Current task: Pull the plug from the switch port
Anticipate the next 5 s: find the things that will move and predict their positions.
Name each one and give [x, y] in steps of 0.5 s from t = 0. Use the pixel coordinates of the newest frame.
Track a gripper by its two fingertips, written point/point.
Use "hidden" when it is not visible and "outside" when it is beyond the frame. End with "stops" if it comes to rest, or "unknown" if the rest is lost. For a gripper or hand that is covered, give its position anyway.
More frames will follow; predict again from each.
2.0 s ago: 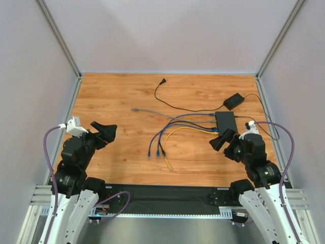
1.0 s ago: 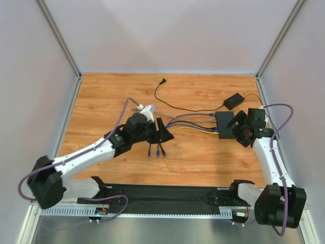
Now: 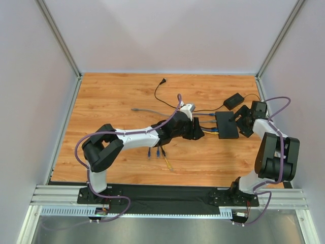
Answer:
black network switch: [227, 125] [219, 125] stops
blue ethernet cable: [175, 127] [169, 124] stops
blue ethernet cable: [180, 133] [173, 130] stops
black ethernet cable: [180, 131] [173, 128] stops
robot's left gripper: [197, 133]/[204, 134] [208, 122]/[211, 124] [217, 124]/[217, 124] [219, 128]/[219, 128] [218, 130]/[218, 130] [209, 123]/[210, 124] [213, 123]/[215, 124] [218, 122]/[220, 123] [217, 126]/[218, 127] stops
robot's right gripper: [230, 120]/[240, 131] [221, 122]/[230, 132] [230, 117]/[235, 128] [231, 115]/[235, 124] [227, 117]/[231, 125] [225, 118]/[230, 127] [227, 116]/[231, 124] [228, 116]/[231, 123] [229, 115]/[230, 119] stops

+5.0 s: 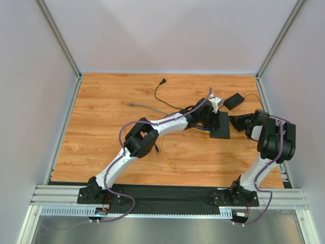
yellow ethernet cable: [178, 140] [178, 140] [178, 140] [178, 140] [178, 140] [179, 141] [180, 141] [176, 144] [174, 146] stops
blue ethernet cable: [169, 124] [169, 124] [170, 124] [170, 124] [170, 124] [170, 124] [170, 123] [165, 125] [162, 128] stops
blue ethernet cable: [173, 130] [173, 130] [173, 130] [173, 130] [173, 130] [174, 130] [174, 129] [170, 132] [168, 134] stops
robot's left gripper: [218, 127]/[219, 127] [218, 127]/[219, 127] [218, 127]/[219, 127] [218, 127]/[219, 127] [218, 127]/[218, 127] [217, 127]/[218, 127] [217, 127]/[218, 127] [213, 123]/[215, 124] stops
robot's right gripper: [230, 116]/[231, 119] [231, 118]/[231, 118] [232, 118]/[232, 118] [232, 116]/[232, 116] [233, 117]/[233, 117] [234, 120]/[234, 120] [232, 114]/[232, 114] [226, 112]/[226, 112] [222, 115]/[222, 116] stops

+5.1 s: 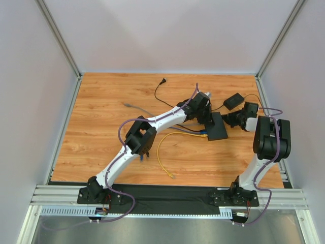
black power adapter with cord: [234, 101] [234, 101] [234, 101] [234, 101] [231, 99] [219, 86] [214, 83] stops
robot's left gripper: [213, 124]/[213, 124] [213, 124]/[213, 124] [210, 124]/[210, 124] [197, 113]/[198, 113] [185, 113]/[186, 113] [179, 121]/[180, 121] [174, 127]/[175, 128] [153, 134]/[156, 135] [154, 138]/[158, 138] [184, 137]/[186, 137] [193, 135]/[194, 135]
robot's right gripper: [223, 116]/[223, 117] [229, 113]/[229, 114] [233, 107]/[233, 107] [235, 106]/[235, 107] [235, 106]/[235, 106] [219, 87]/[219, 87] [213, 96]/[214, 97] [209, 103]/[218, 108] [212, 121]/[222, 126] [215, 115]/[223, 121] [220, 112]/[227, 118]

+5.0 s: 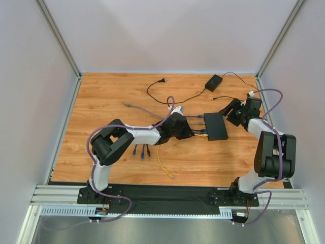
yellow ethernet cable: [174, 146] [174, 146] [175, 143] [174, 139] stops
robot's left gripper: [193, 135]/[194, 134] [191, 138]/[192, 138] [189, 131]/[190, 130] [193, 134]/[195, 134] [196, 137]/[200, 134] [199, 134]/[202, 130] [200, 134]/[203, 130] [202, 133]/[205, 129] stops
robot's right gripper: [220, 112]/[227, 118] [219, 112]/[225, 118] [215, 113]/[221, 119] [213, 113]/[220, 118] [212, 115]/[219, 120] [214, 115]/[220, 119] [214, 115]/[220, 119] [214, 115]/[220, 119] [214, 115]/[220, 119] [210, 116]/[217, 119] [205, 118]/[215, 120]

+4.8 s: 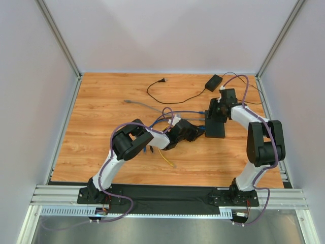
yellow ethernet cable: [174, 139] [174, 139] [174, 139] [173, 139] [164, 143] [155, 142] hidden [107, 137] [108, 140] stops
robot's left gripper: [203, 132]/[204, 131] [203, 132]/[203, 131] [202, 132]/[203, 131] [199, 132]/[199, 131] [190, 140]/[191, 140] [175, 137]/[176, 137] [136, 128]/[136, 128] [127, 132]/[127, 132] [128, 132]/[135, 129] [161, 127]/[168, 126] [195, 126]/[201, 125]
robot's right gripper: [207, 118]/[215, 120] [206, 119]/[216, 120] [206, 119]/[216, 120] [210, 121]/[220, 121] [209, 123]/[220, 125] [211, 122]/[221, 124] [210, 121]/[221, 123] [210, 121]/[220, 123] [210, 121]/[221, 123] [213, 122]/[224, 125] [214, 125]/[224, 127]

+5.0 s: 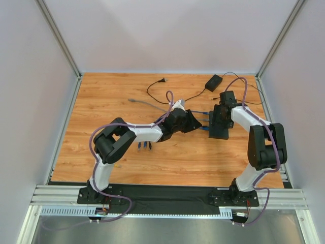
robot's left gripper: [196, 127]/[201, 125] [205, 129]/[209, 125] [205, 131]/[208, 127] [204, 131]/[207, 128] [205, 130]/[208, 127] [206, 129]/[208, 127] stops

